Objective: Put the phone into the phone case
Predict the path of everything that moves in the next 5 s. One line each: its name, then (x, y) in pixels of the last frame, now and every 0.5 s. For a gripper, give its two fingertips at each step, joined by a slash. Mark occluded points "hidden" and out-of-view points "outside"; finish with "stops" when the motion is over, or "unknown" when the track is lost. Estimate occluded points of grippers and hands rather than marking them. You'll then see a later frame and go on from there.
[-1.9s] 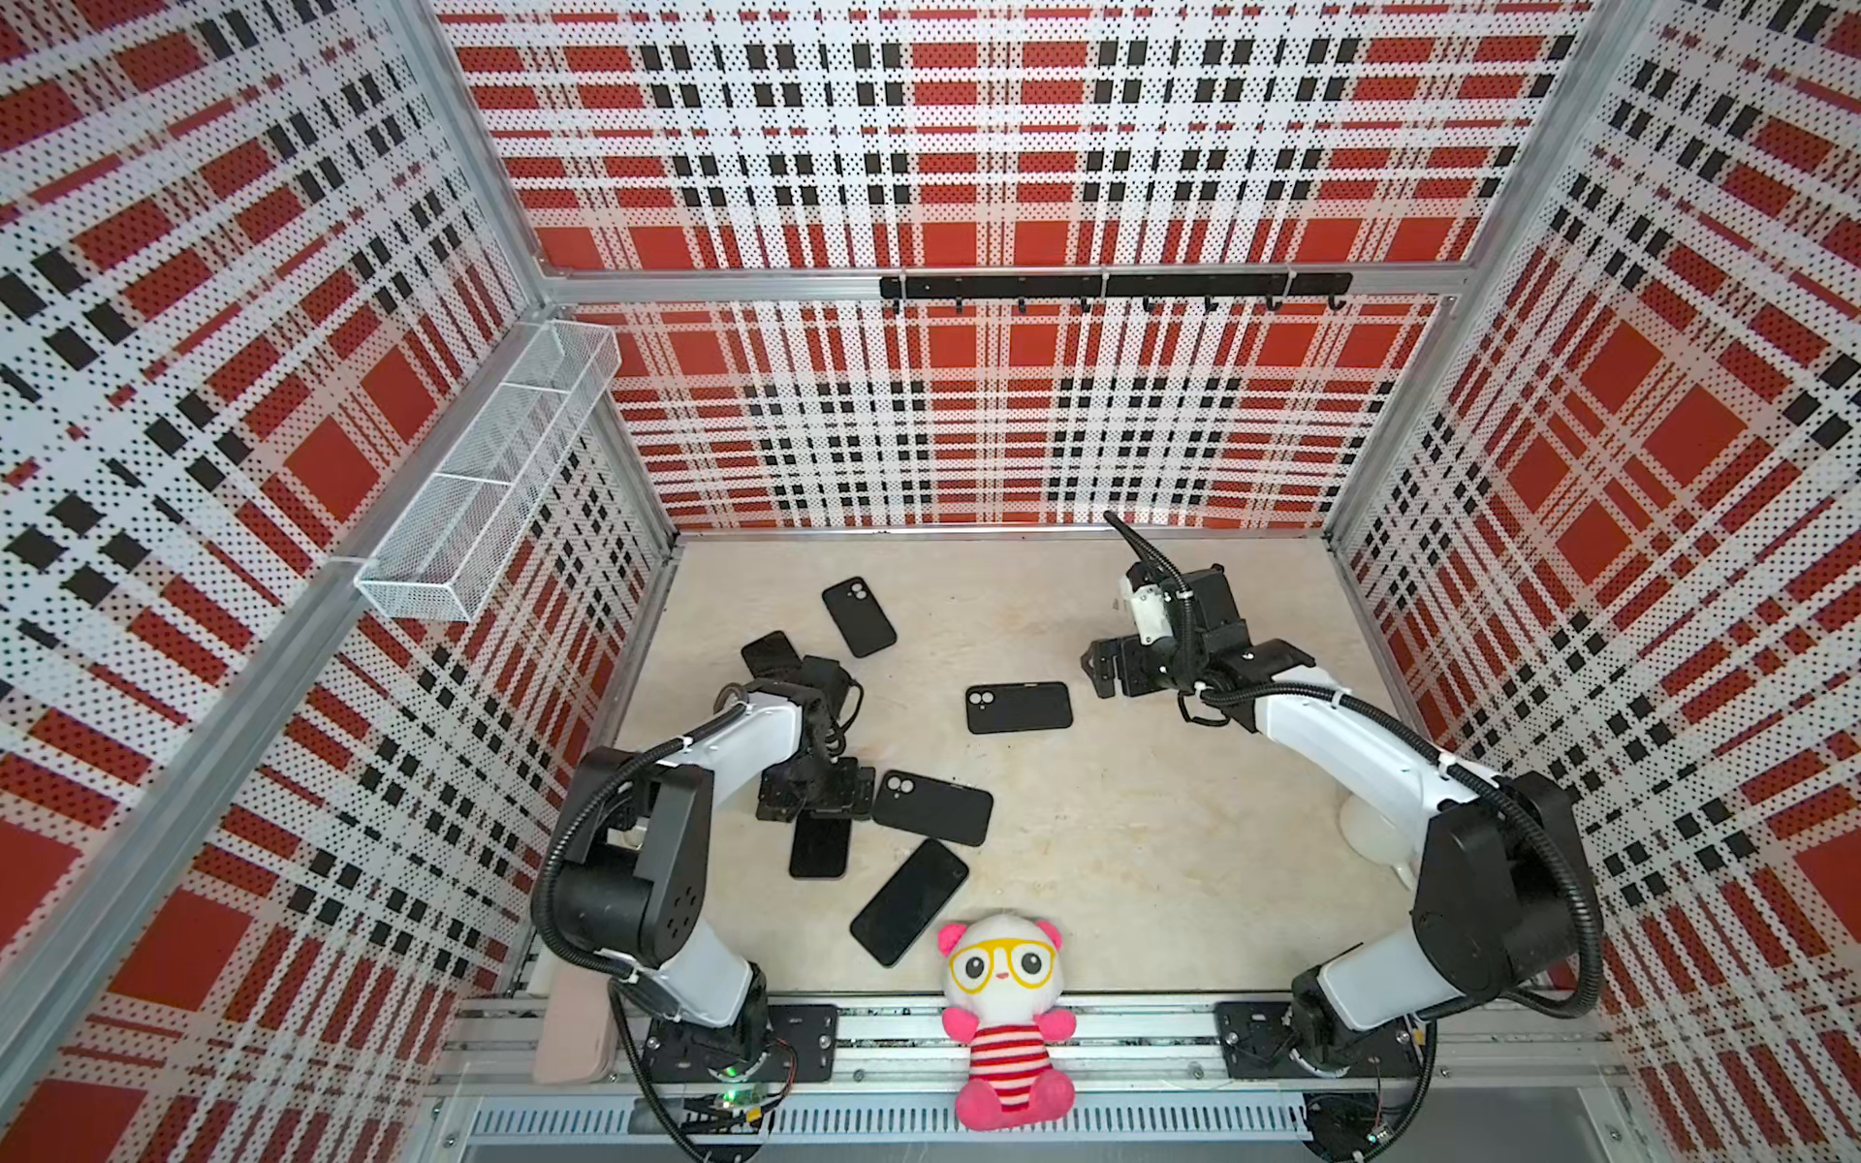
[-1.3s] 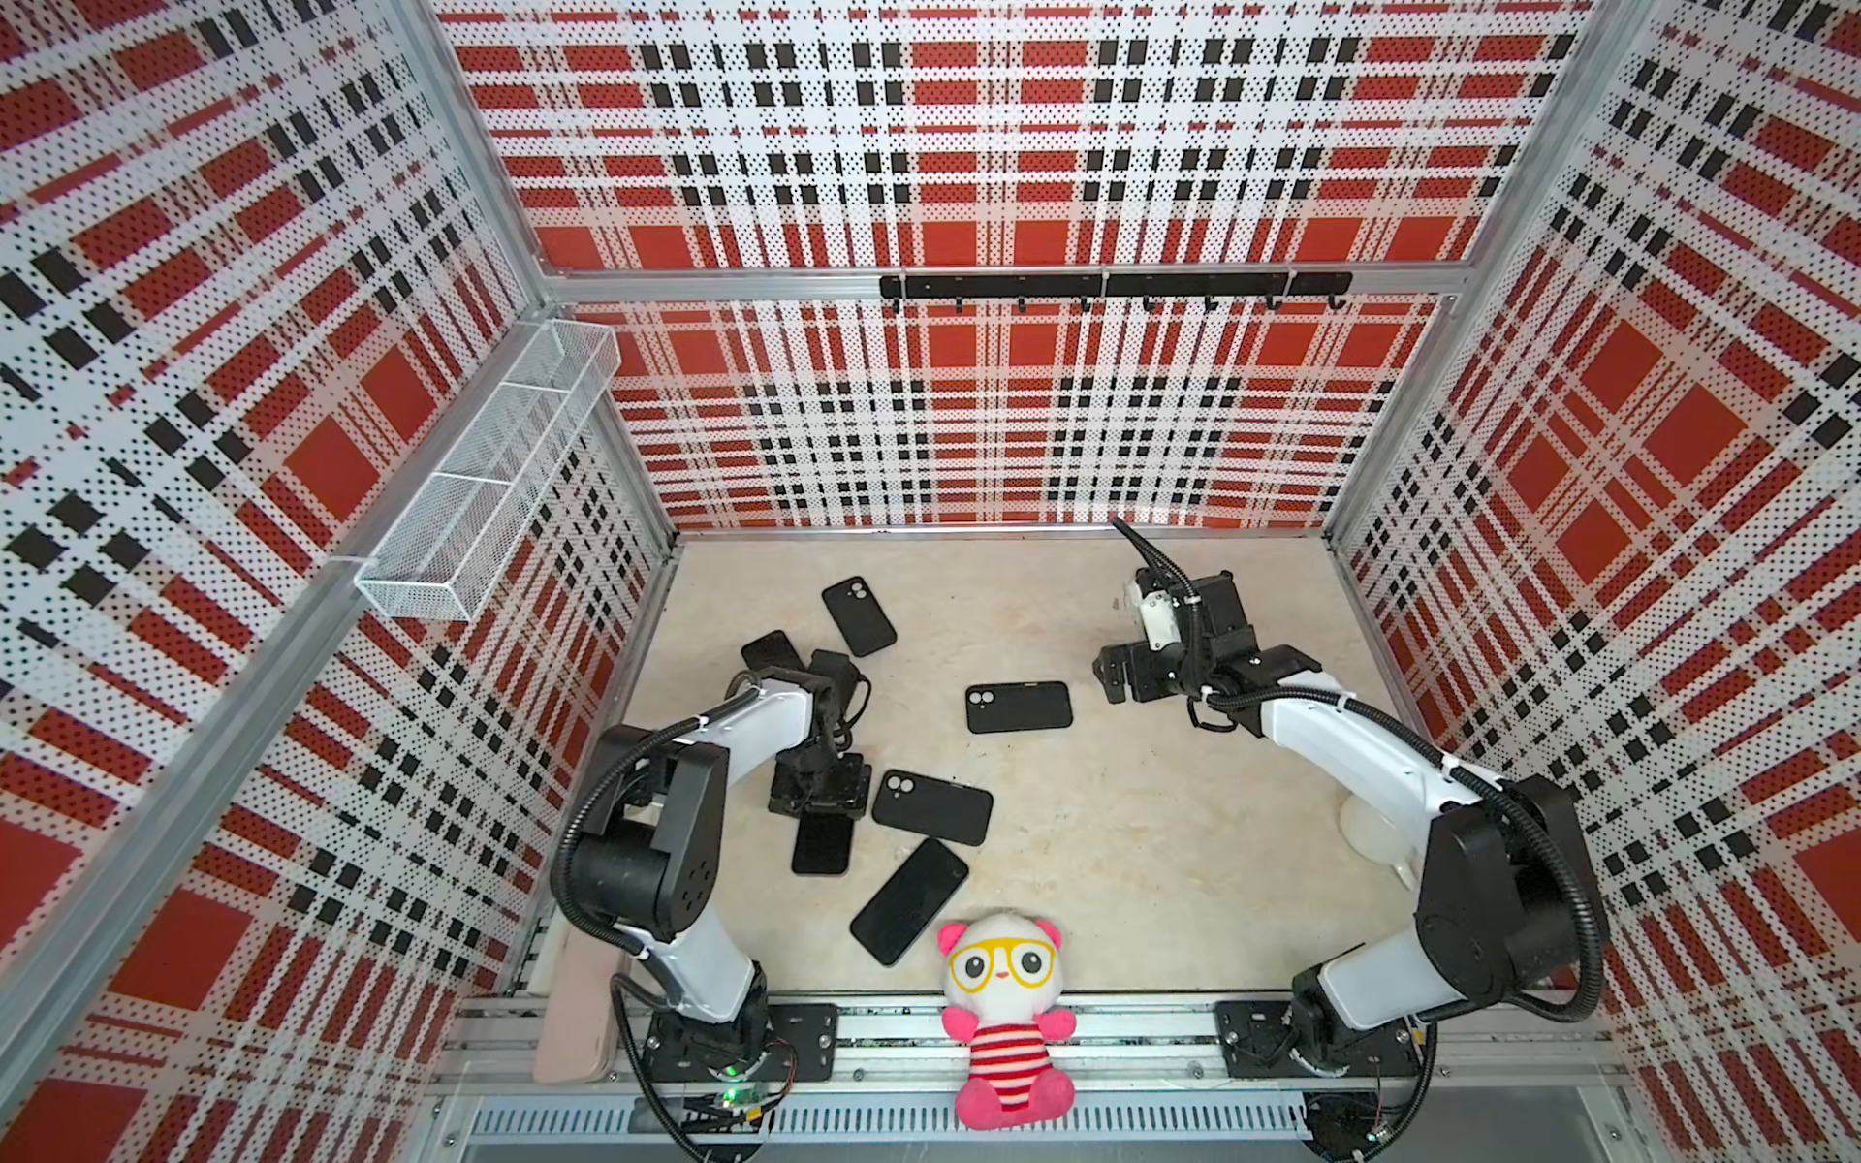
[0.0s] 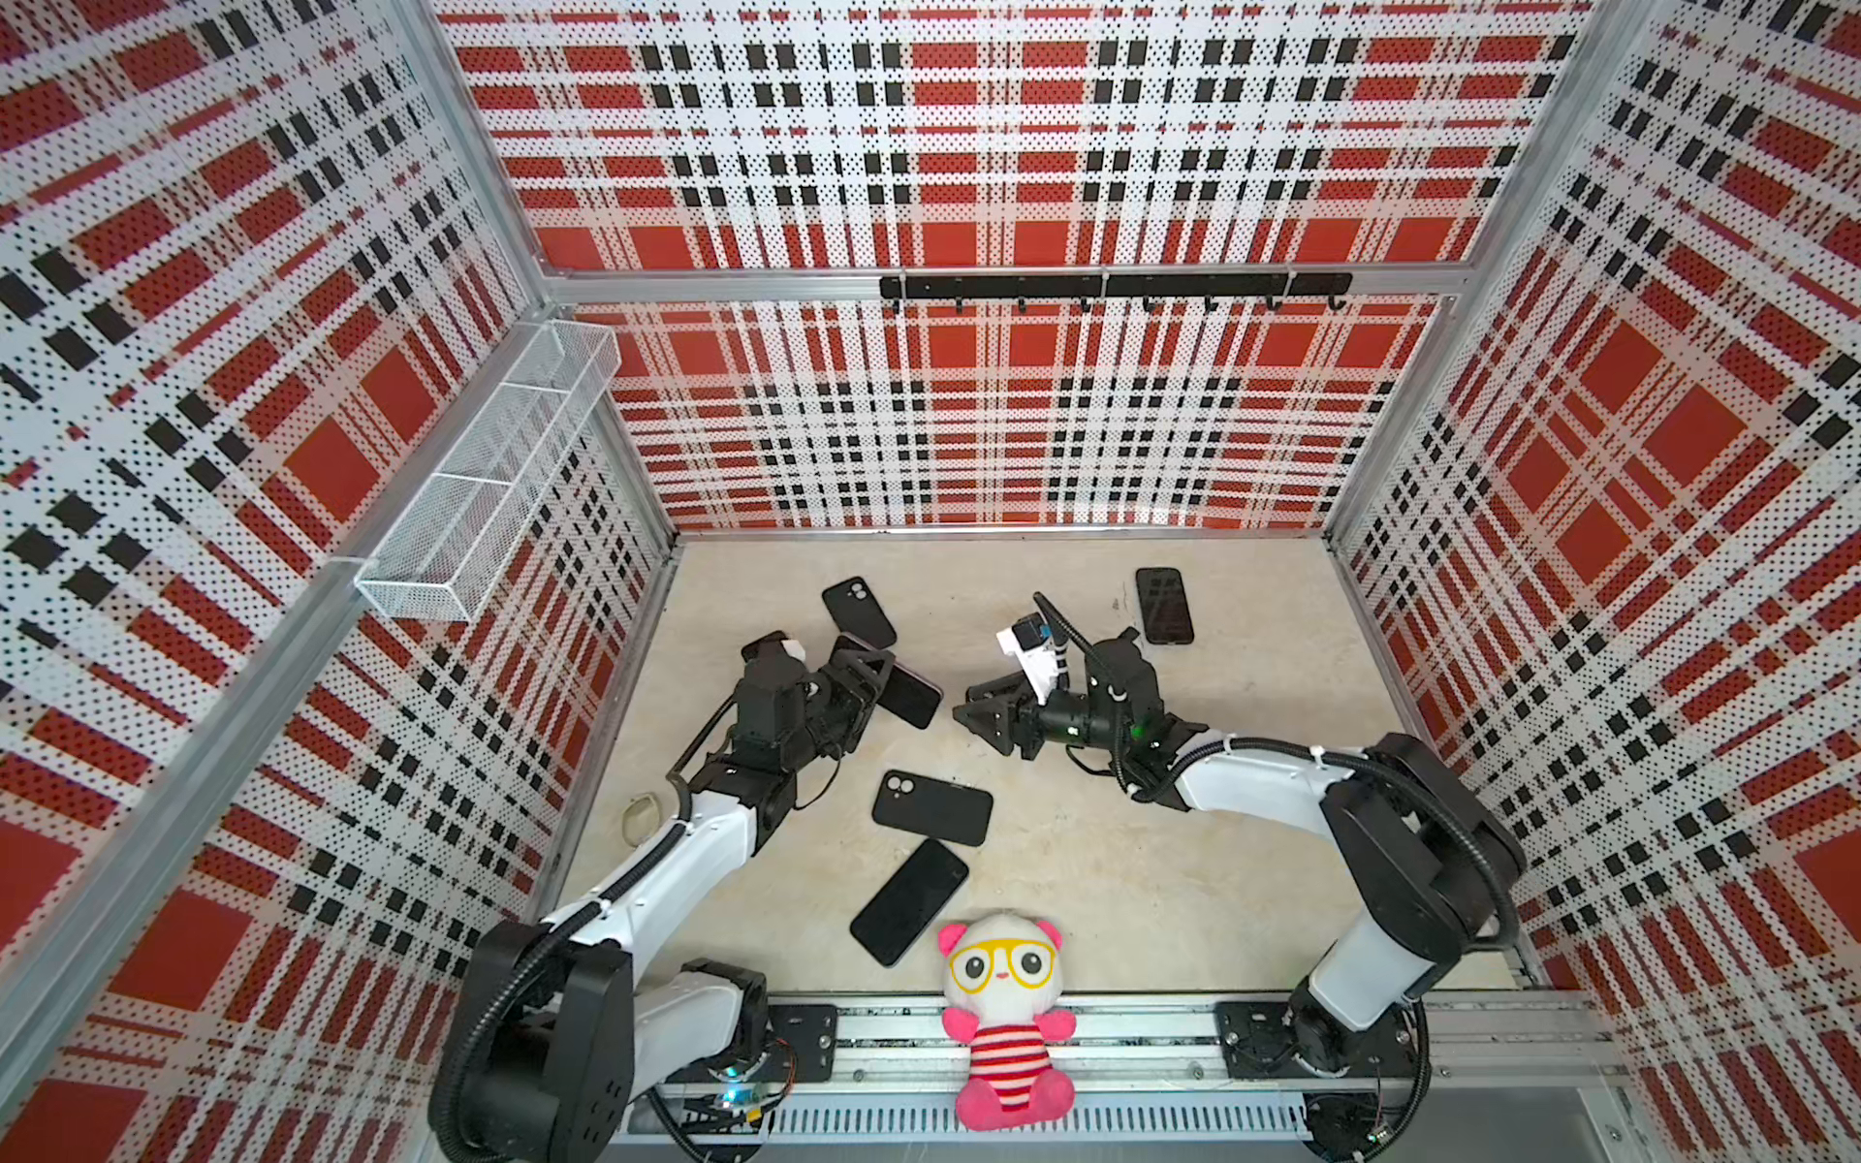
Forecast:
black phone: (896, 686) (913, 674) (928, 663) (951, 634) (1002, 656) (1053, 677) (1047, 686) (1038, 689) (1028, 693) stops
robot's left gripper: (874, 696)/(890, 656) (890, 679)/(893, 636) (889, 681)/(891, 638) (877, 658)/(908, 612) (910, 620)/(958, 604) (948, 676)/(986, 673) (955, 701)/(987, 700) stops
robot's right gripper: (954, 713)/(970, 695) (933, 701)/(941, 690) (933, 682)/(936, 678) (992, 646)/(995, 644) (1107, 629)/(1111, 630) (1086, 668)/(1089, 669) (1081, 675)/(1084, 677) (1074, 679)/(1077, 681) (1056, 690)/(1059, 692) (1054, 692)/(1057, 694) (1064, 695)/(1082, 699)

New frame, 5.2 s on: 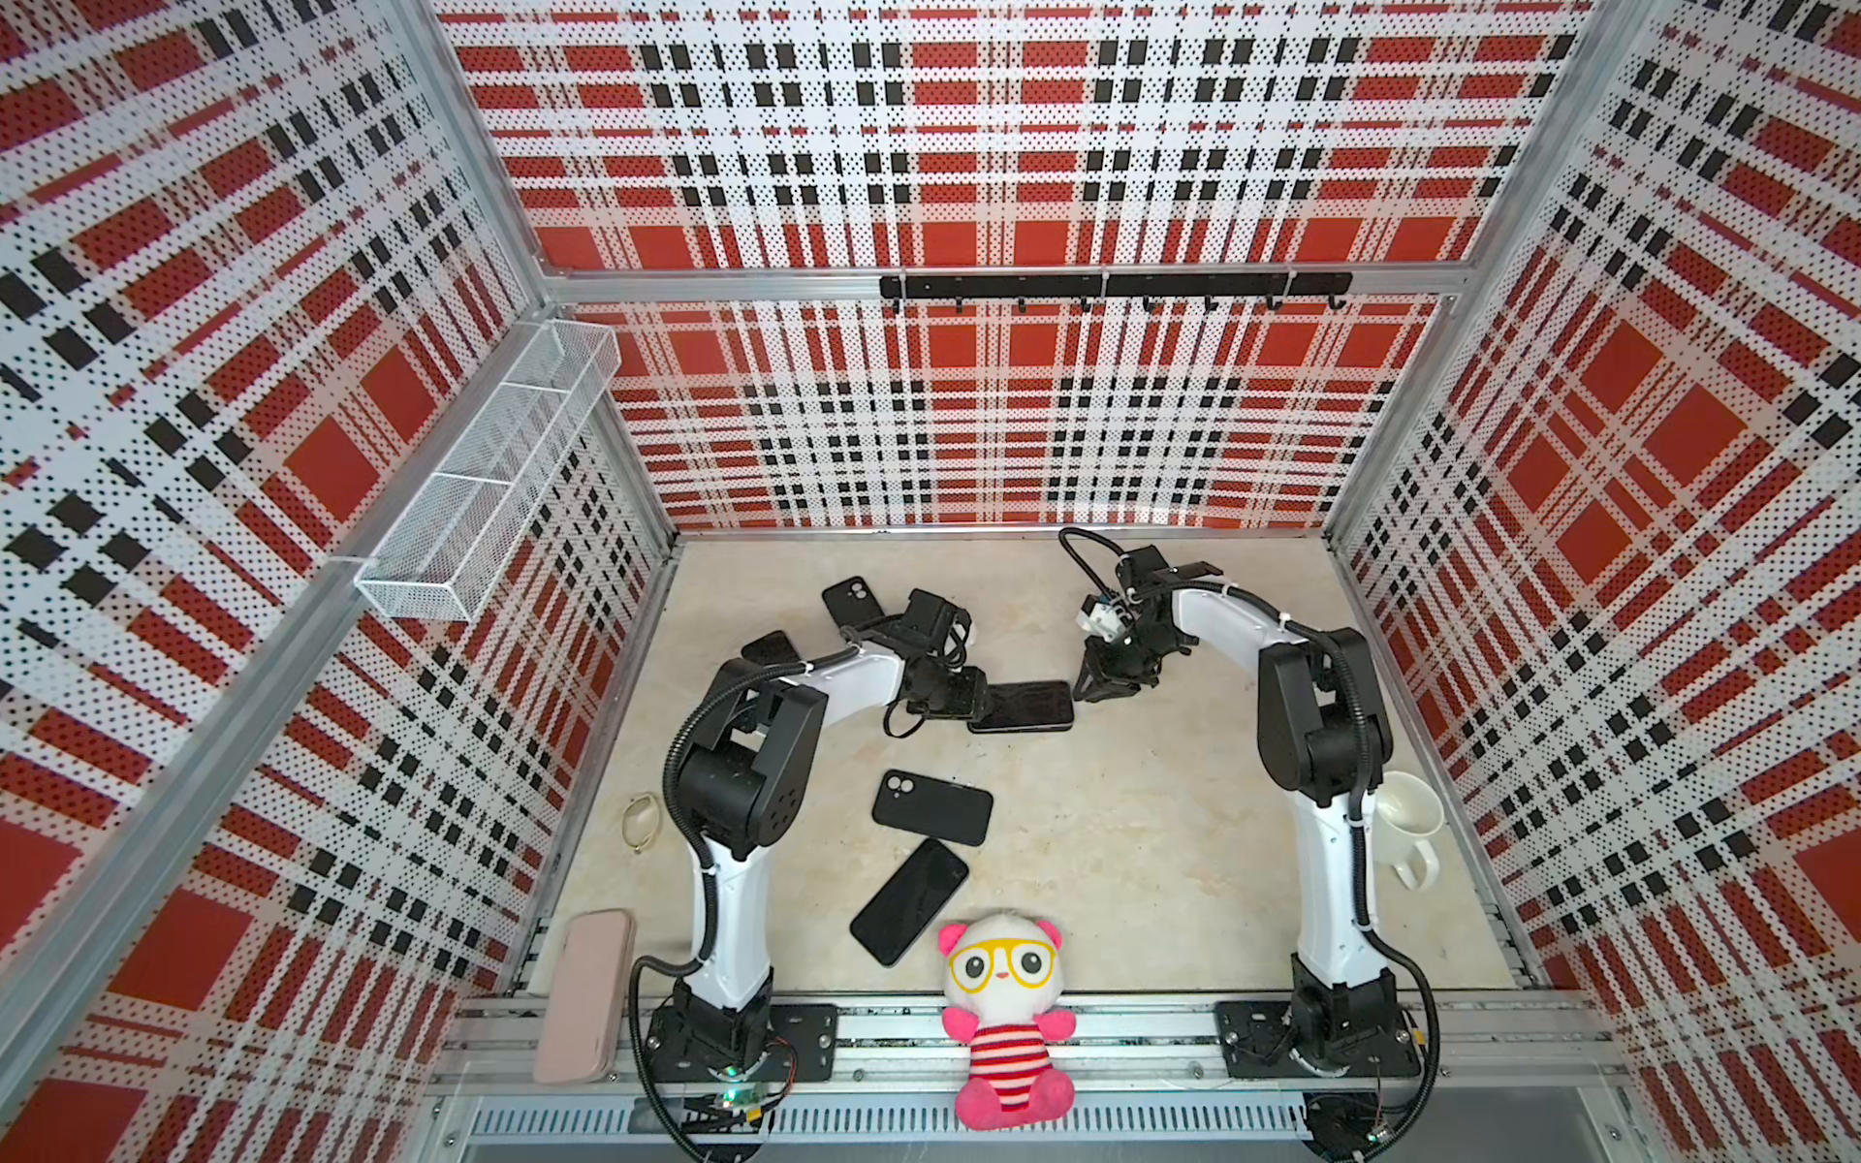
robot's right gripper: (1076, 697)/(1086, 698) (1074, 718)/(1083, 719) (1069, 703)/(1076, 704) (1069, 717)/(1072, 717) (1067, 721)/(1070, 721) (1066, 730)/(1069, 731) (1065, 733)/(1068, 734) (1060, 719)/(1070, 719) (1061, 681)/(1074, 679) (1063, 695)/(1071, 694) (1064, 698)/(1068, 698)

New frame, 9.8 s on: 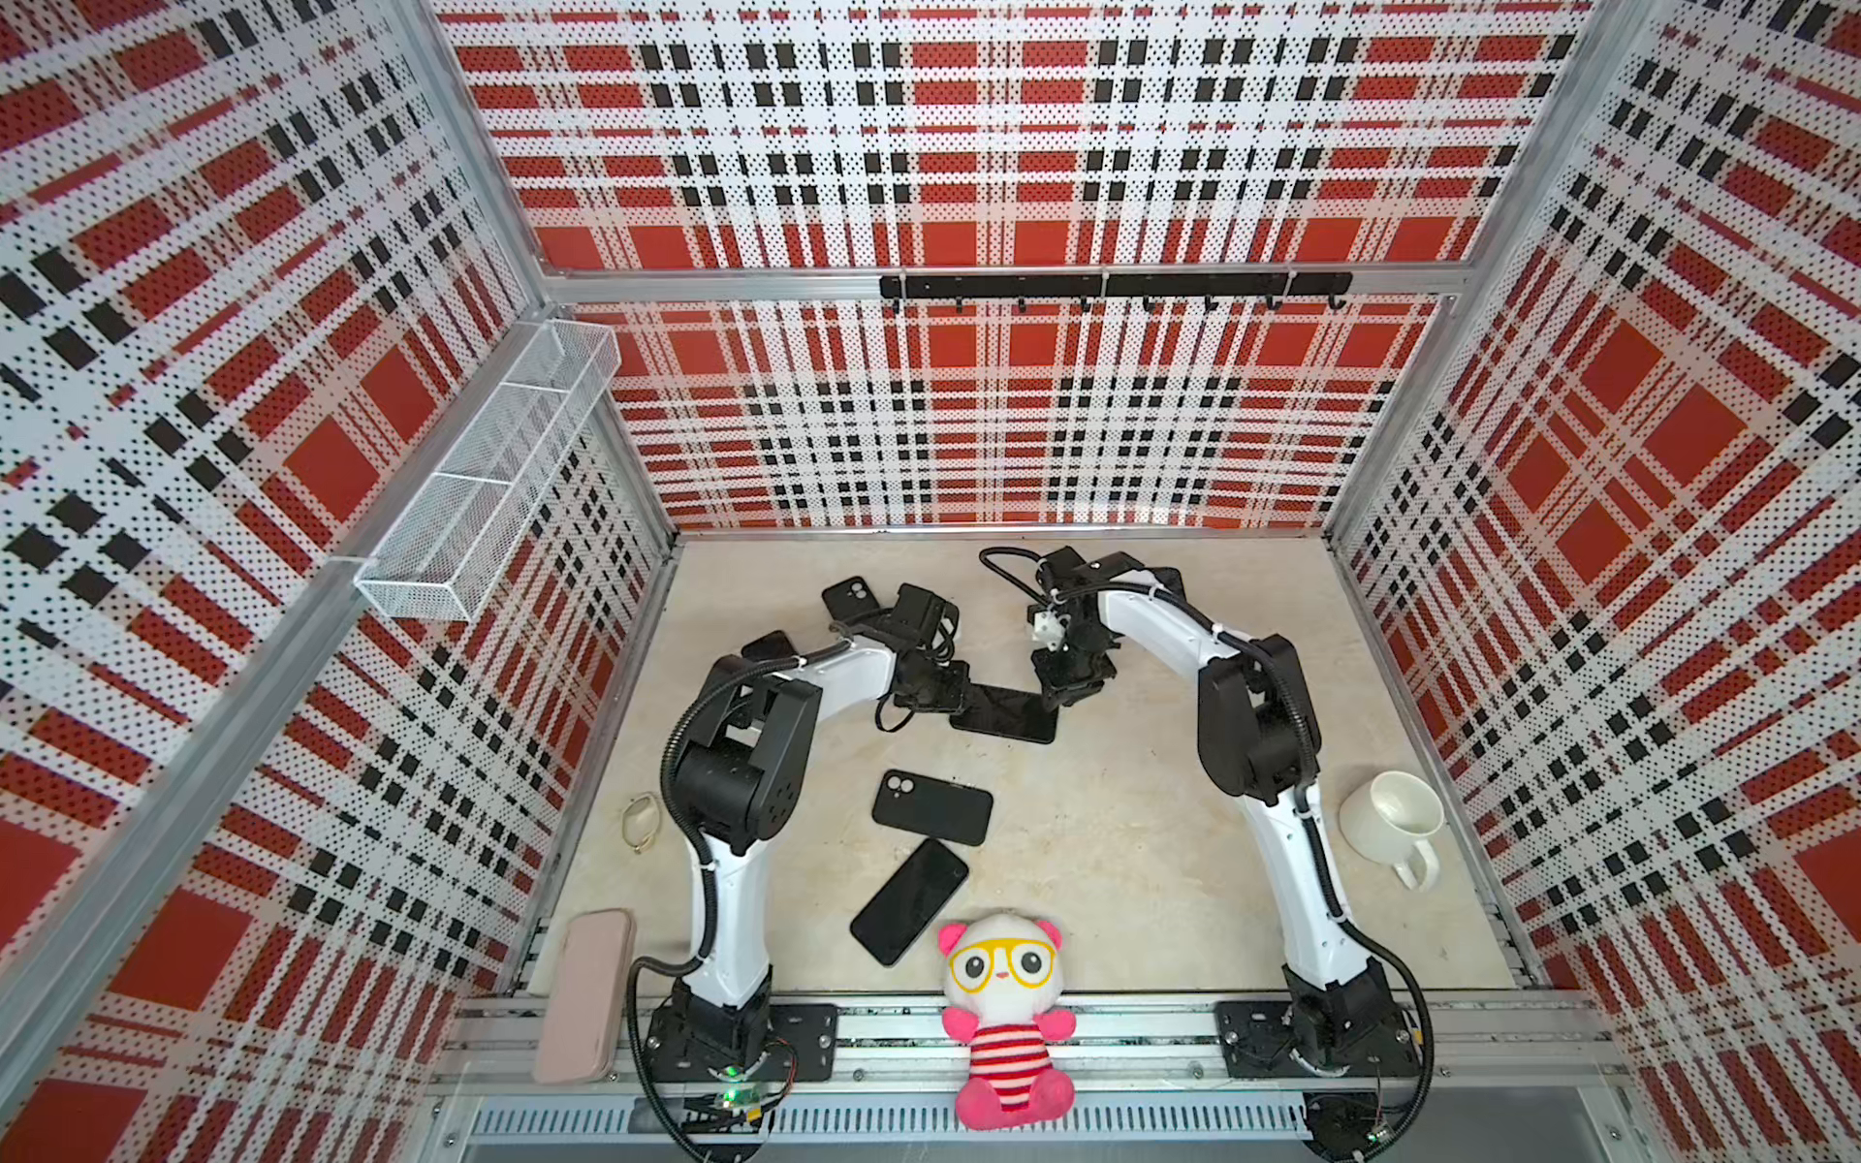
black phone: (1003, 712) (1003, 712) (1003, 712) (1009, 698) (1042, 666) (1075, 633) (1103, 607) stops
black phone case: (1003, 712) (1003, 712) (1003, 712) (1009, 698) (1042, 666) (1075, 633) (1103, 607) stops
robot's left gripper: (954, 700)/(973, 701) (891, 662)/(929, 659) (835, 641)/(873, 634) (831, 641)/(869, 632) (832, 641)/(870, 633) (833, 641)/(870, 633) (833, 641)/(870, 633) (832, 641)/(870, 633) (872, 660)/(917, 661) (876, 758)/(926, 764) (864, 784)/(906, 783)
robot's right gripper: (1046, 707)/(1063, 703) (1034, 722)/(1062, 672) (1019, 740)/(1030, 686) (1020, 723)/(1039, 684) (1067, 640)/(1112, 629) (1082, 608)/(1127, 608) (1092, 619)/(1137, 619) (1082, 615)/(1141, 615) (1113, 593)/(1182, 591) (1126, 719)/(1181, 716) (1118, 698)/(1169, 696)

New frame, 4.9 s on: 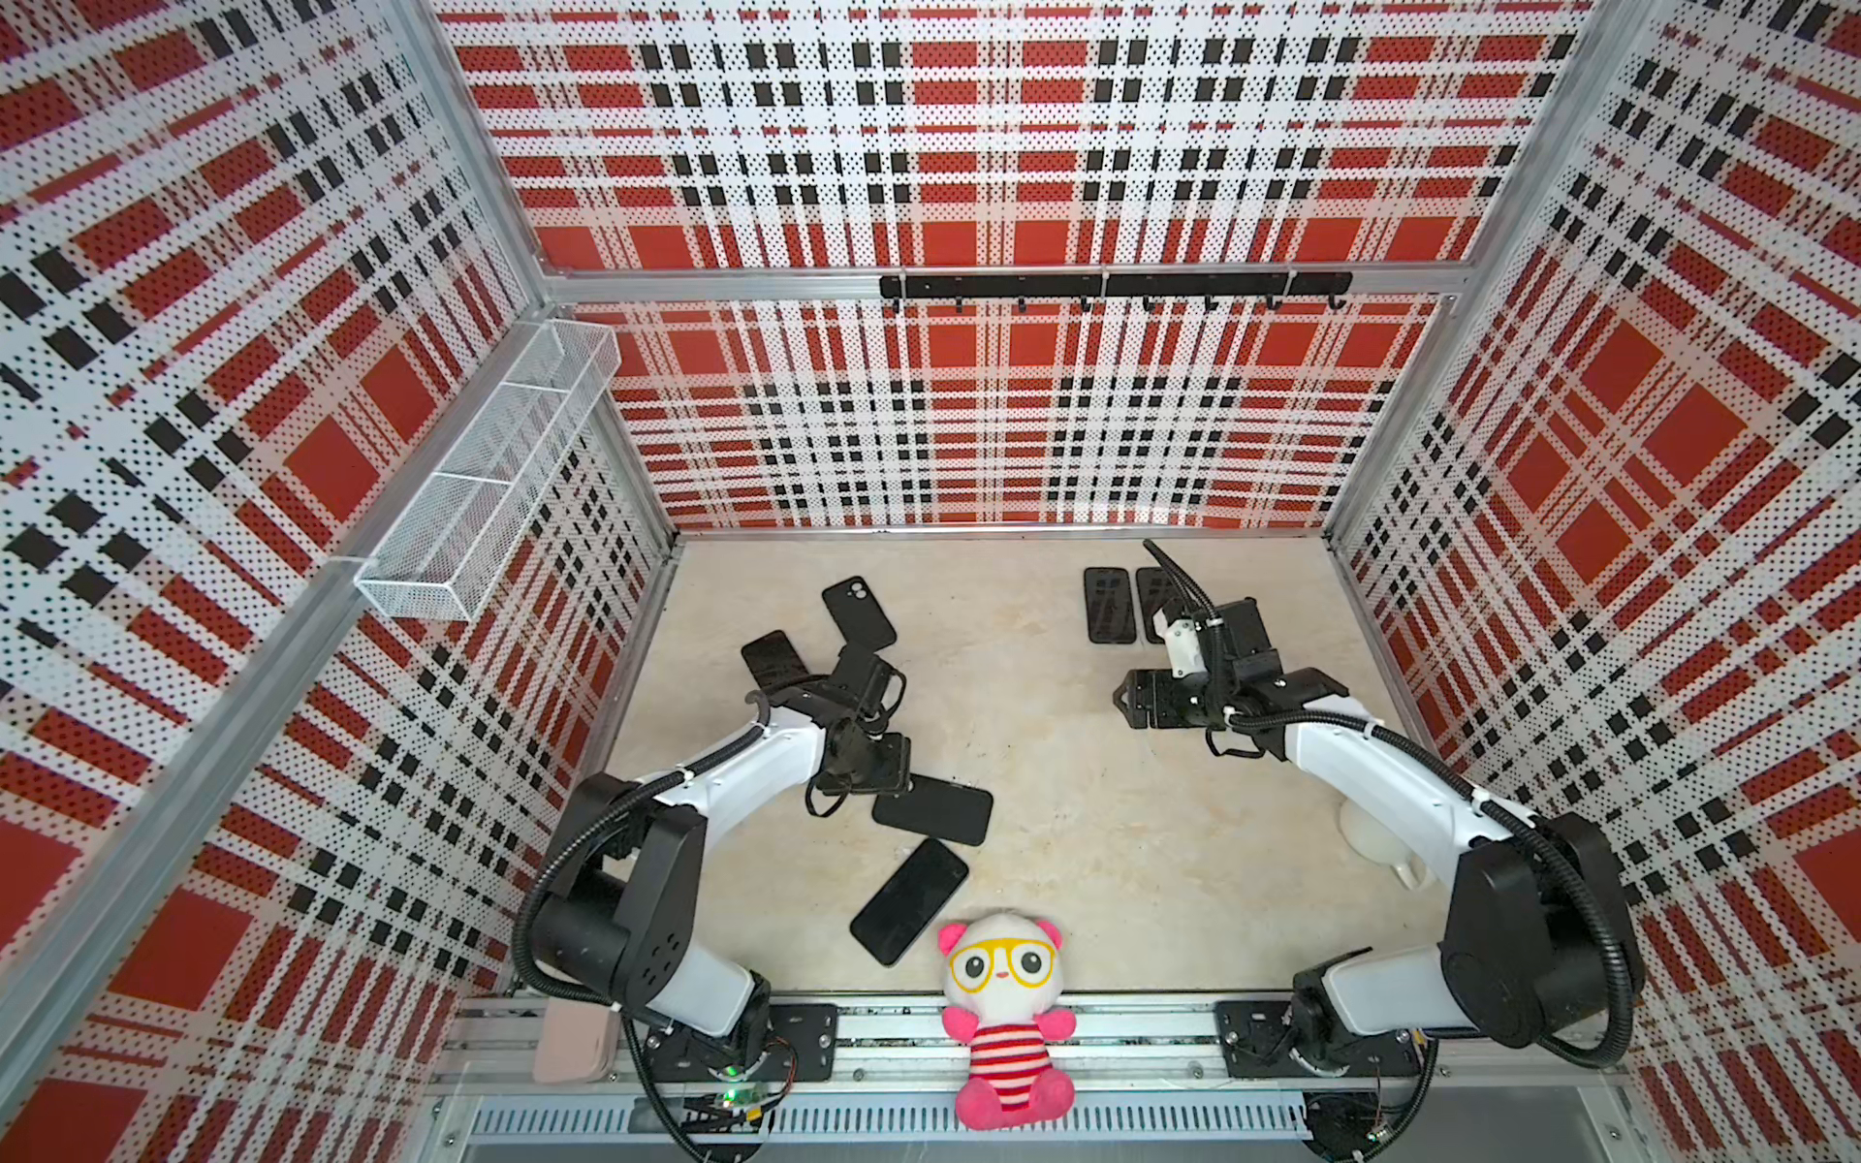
black phone case: (933, 805) (933, 805) (972, 774) (1014, 732) stops
black phone: (779, 675) (779, 675) (779, 675) (779, 675) (779, 675) (779, 675) (779, 675) (779, 675) (788, 677) (852, 697) (902, 704)
robot's left gripper: (864, 781)/(908, 779) (874, 793)/(900, 791) (907, 777)/(913, 777) (970, 722)/(975, 722) (932, 704)/(995, 695) (776, 659)/(835, 631) (757, 675)/(811, 644) (750, 687)/(806, 657) (761, 686)/(803, 663) (812, 693)/(852, 665) (896, 720)/(916, 679)
robot's right gripper: (1118, 698)/(1169, 697) (1118, 697)/(1169, 696) (1122, 690)/(1171, 690) (1127, 694)/(1174, 695) (1124, 702)/(1171, 702) (1119, 713)/(1165, 711) (1116, 717)/(1161, 714) (1115, 725)/(1159, 721) (1115, 726)/(1159, 722) (1061, 731)/(1102, 721) (947, 720)/(976, 710)

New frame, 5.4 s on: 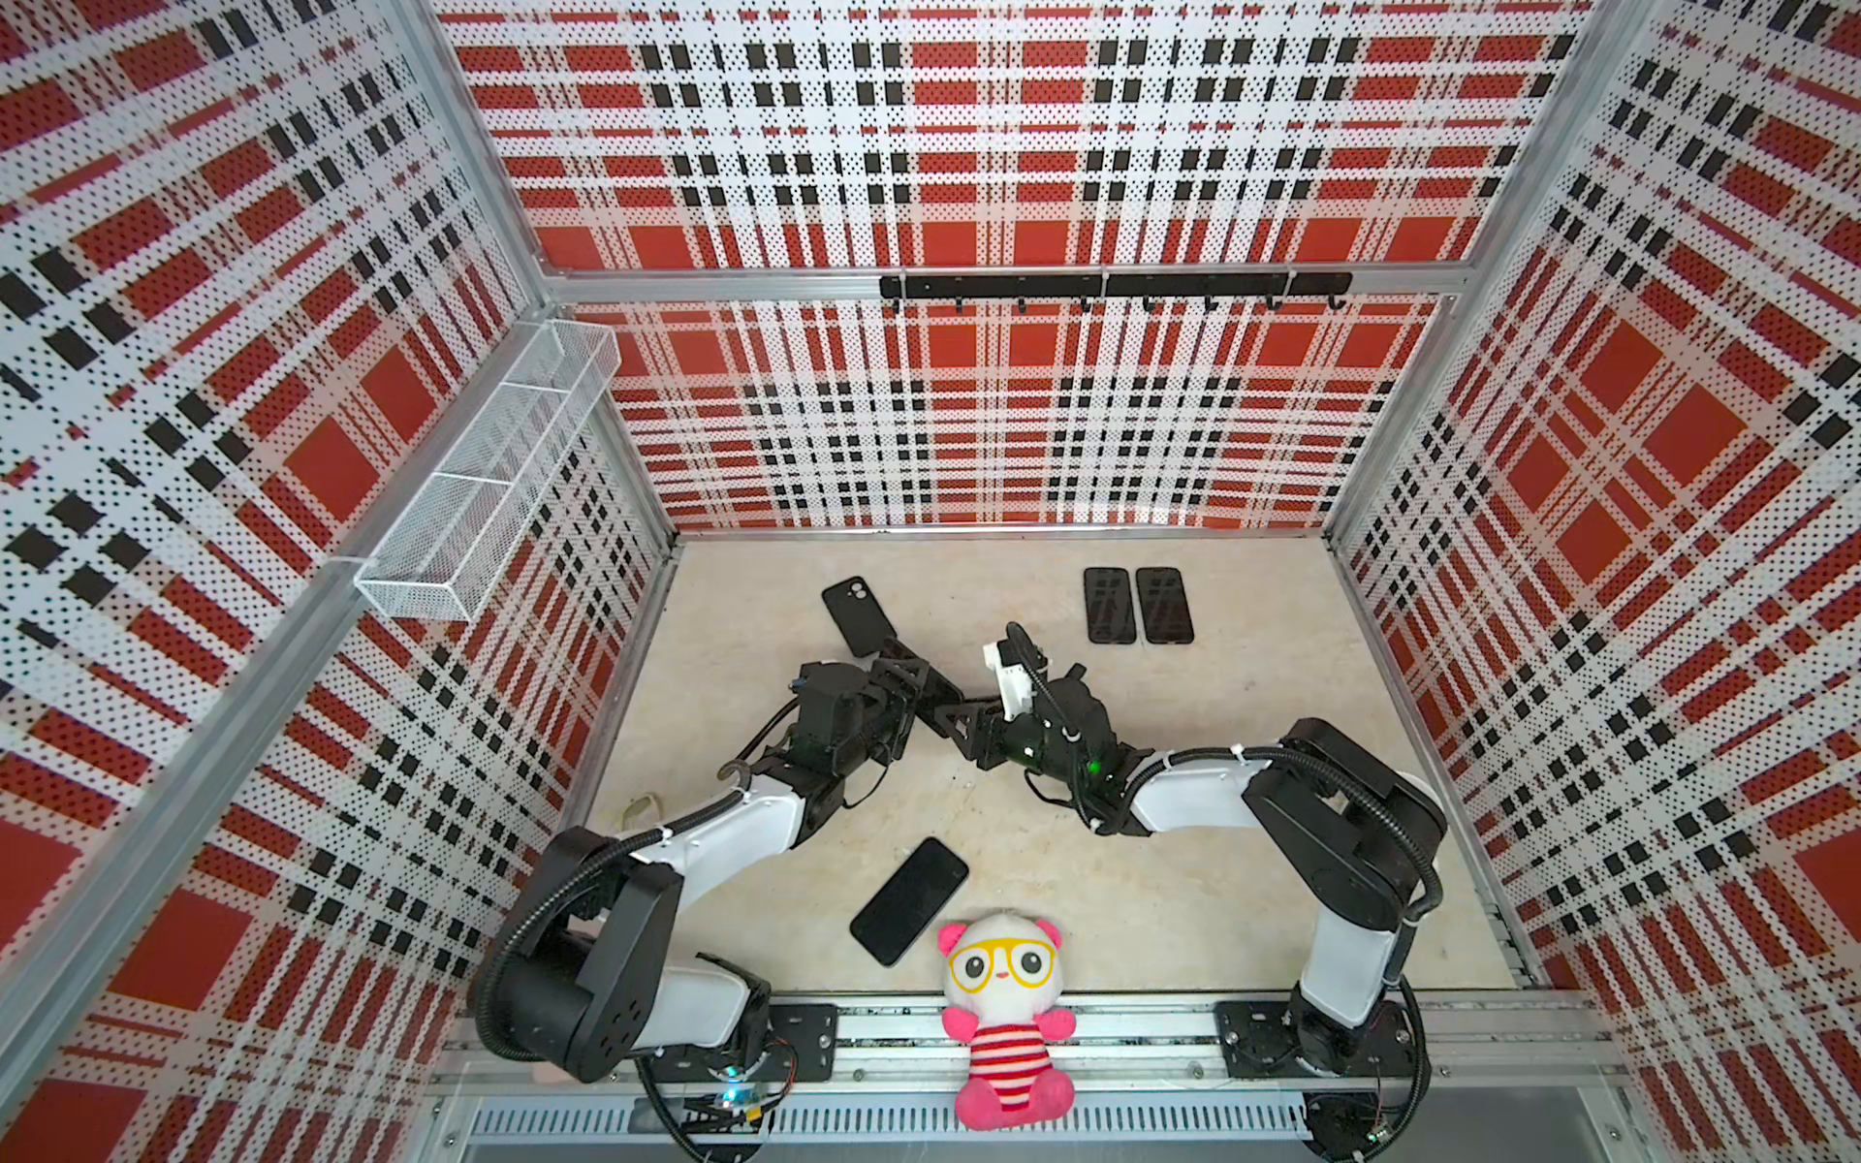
black phone: (928, 692) (928, 691) (928, 689) (1012, 688) (1097, 686) (1102, 698) (1078, 698) (1072, 700) (1062, 704) (1050, 704) (1027, 707)
robot's left gripper: (911, 707)/(922, 664) (911, 708)/(922, 665) (904, 698)/(922, 643) (864, 600)/(915, 566) (932, 603)/(981, 598) (951, 675)/(990, 680) (952, 707)/(986, 710) (963, 706)/(991, 707) stops
robot's right gripper: (938, 711)/(955, 705) (933, 709)/(946, 704) (939, 713)/(943, 712) (1031, 668)/(1035, 668) (1128, 694)/(1132, 694) (1120, 701)/(1124, 701) (1094, 701)/(1098, 702) (1094, 704)/(1098, 706) (1090, 707)/(1092, 709) (1075, 706)/(1078, 708) (1051, 705)/(1053, 707)

